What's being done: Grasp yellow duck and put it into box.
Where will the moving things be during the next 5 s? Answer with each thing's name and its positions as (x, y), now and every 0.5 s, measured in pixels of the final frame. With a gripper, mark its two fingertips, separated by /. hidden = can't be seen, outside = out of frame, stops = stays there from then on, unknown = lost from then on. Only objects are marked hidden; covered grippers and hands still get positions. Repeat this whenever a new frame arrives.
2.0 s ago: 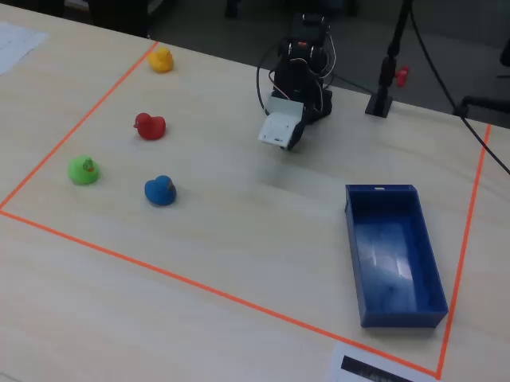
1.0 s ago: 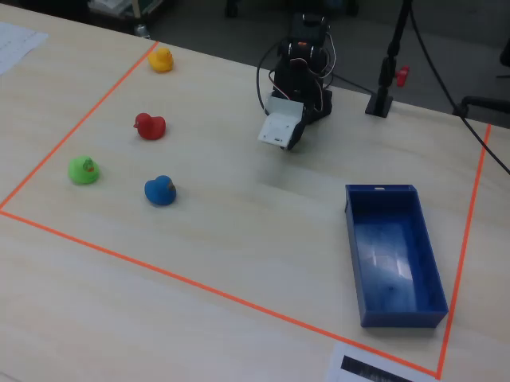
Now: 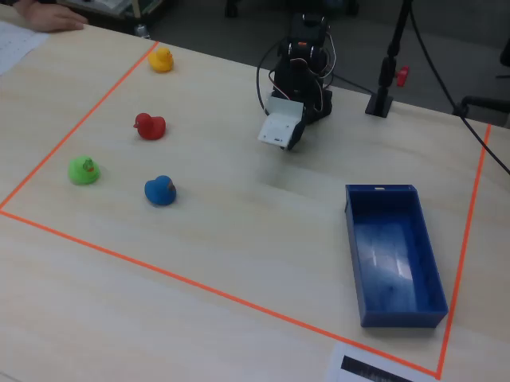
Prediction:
gripper: (285, 151)/(285, 151) (285, 151)/(285, 151) (288, 151)/(288, 151) (263, 150)/(263, 150) (167, 104)/(167, 104) (163, 90)/(163, 90) (172, 80)/(172, 80) (170, 71)/(170, 71) (180, 63)/(180, 63) (187, 52)/(178, 61) (178, 52)/(167, 63)

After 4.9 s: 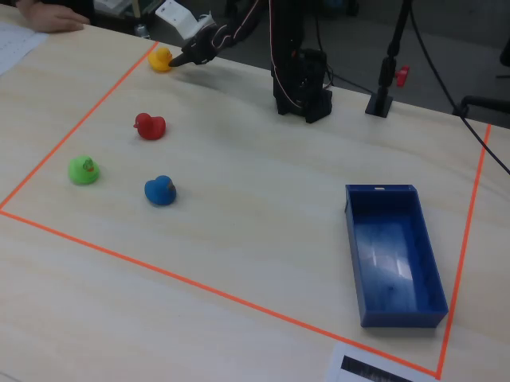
yellow rubber duck: (161, 60) (161, 60) (161, 60) (161, 60) (159, 57) (156, 55) (142, 47) (151, 67) (252, 97) (346, 124) (390, 177)
gripper: (181, 52)/(170, 63) (167, 48)/(155, 59) (163, 52)/(151, 63) (161, 53)/(149, 65) (158, 54)/(146, 65) (156, 58)/(151, 63) (144, 55)/(143, 56) (139, 69)/(138, 70) (260, 113)/(262, 113) (351, 113)/(355, 114) (390, 175)/(394, 176)

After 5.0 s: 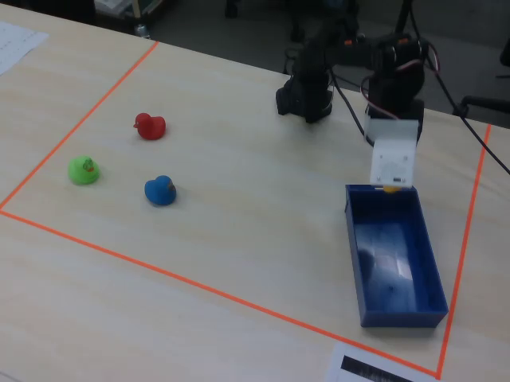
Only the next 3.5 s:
yellow rubber duck: (390, 177) (398, 259) (405, 298) stops
gripper: (390, 175)/(394, 176) (382, 215)/(396, 217) (279, 155)/(279, 155) (282, 154)/(282, 154) (285, 151)/(285, 151) stops

